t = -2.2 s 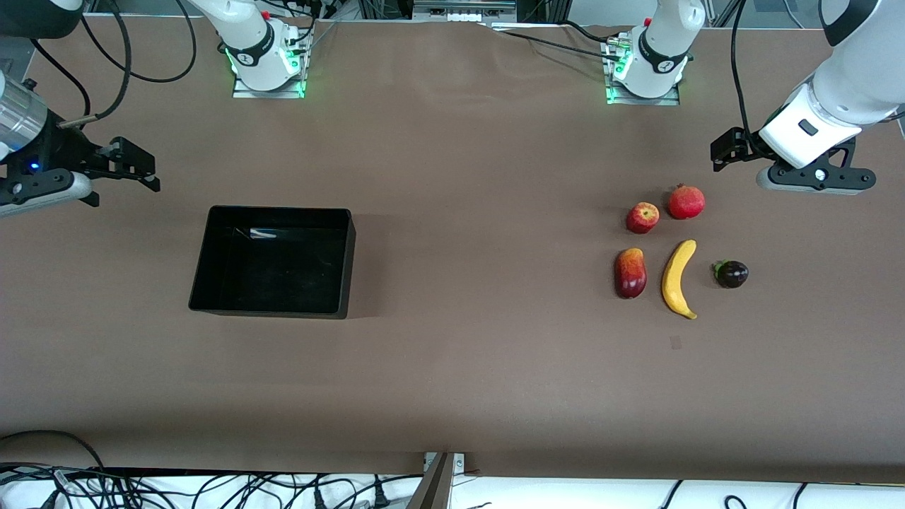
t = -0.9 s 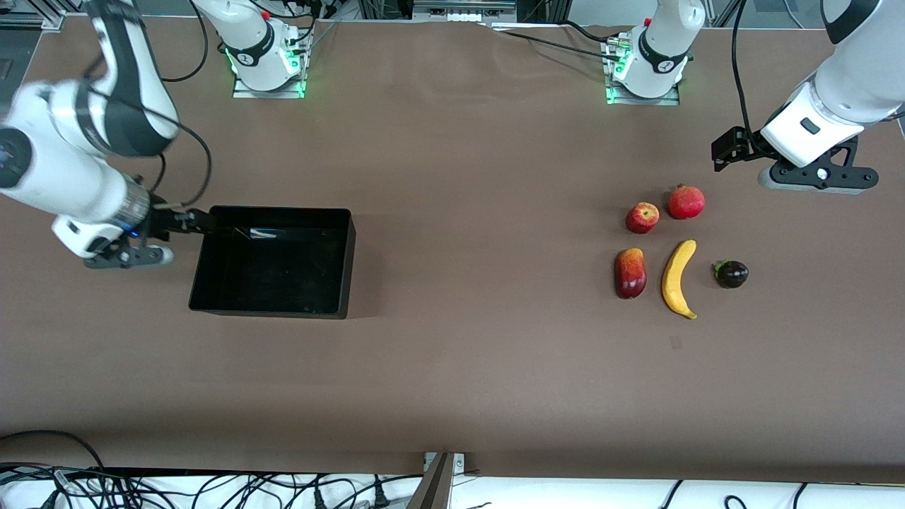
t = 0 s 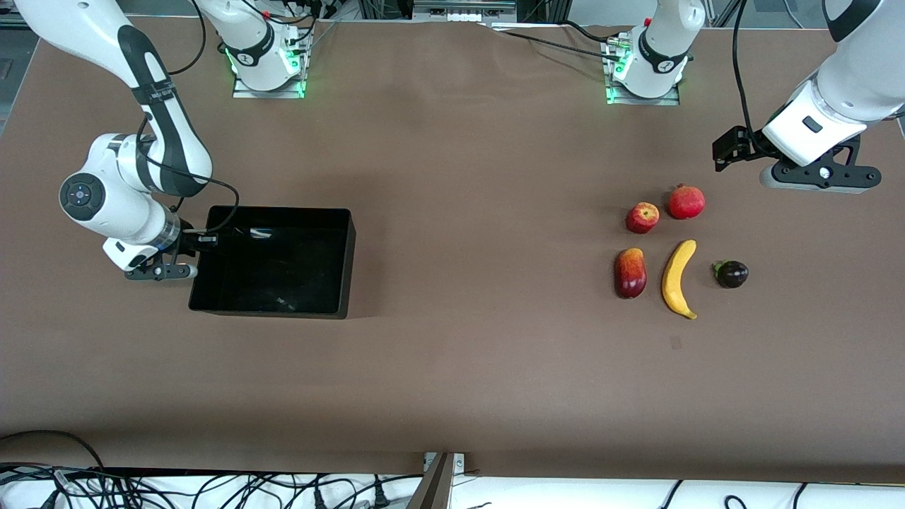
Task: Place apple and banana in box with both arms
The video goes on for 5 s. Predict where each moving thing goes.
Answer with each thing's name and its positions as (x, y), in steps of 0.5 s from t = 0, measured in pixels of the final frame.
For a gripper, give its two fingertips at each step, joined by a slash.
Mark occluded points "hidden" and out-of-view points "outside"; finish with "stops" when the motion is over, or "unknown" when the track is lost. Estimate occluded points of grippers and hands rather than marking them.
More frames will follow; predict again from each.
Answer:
black box: (273, 262) (274, 259) (334, 249) (428, 236) (522, 225) (539, 229) stops
robot's left gripper: (719, 167)/(774, 170) (719, 168)/(774, 171) (719, 167)/(775, 170) (719, 163)/(774, 165) (723, 155)/(777, 159) (682, 191)/(727, 199) (641, 207)/(679, 218) (625, 217)/(660, 226) (624, 216)/(649, 223) (639, 216)/(668, 222) (569, 212)/(597, 214)
robot's right gripper: (192, 253)/(222, 252) (208, 254)/(212, 253) (244, 263)/(246, 262) (352, 237)/(354, 236) (451, 224)/(452, 224) (467, 227)/(469, 227) (453, 240)/(474, 239) (364, 247)/(411, 244) (266, 225)/(317, 218) (171, 172)/(226, 163) (125, 171)/(180, 163)

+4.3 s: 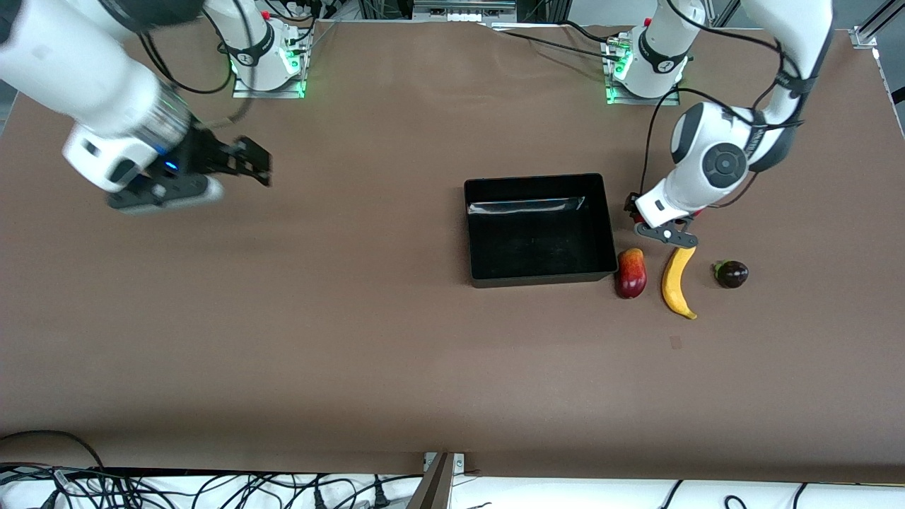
red apple: (645, 213) hidden hidden (567, 213) (567, 213) (567, 213) (567, 213) (567, 213) (567, 213) (567, 213) hidden
yellow banana: (677, 280) (677, 280) (677, 280) (677, 280) (677, 280) (677, 280) (672, 278) (617, 257) (561, 237) (521, 224) (520, 232)
robot's left gripper: (632, 214)/(658, 220) (599, 208)/(629, 211) (554, 220)/(579, 222) (547, 219)/(583, 221) (623, 237)/(666, 240) (658, 266)/(696, 277) (663, 269)/(683, 276) (671, 269)/(684, 274) (586, 229)/(600, 235) (503, 212)/(516, 216) (506, 229)/(525, 234)
robot's right gripper: (212, 191)/(266, 182) (132, 169)/(186, 160) (124, 172)/(179, 164) (107, 174)/(164, 168) stops

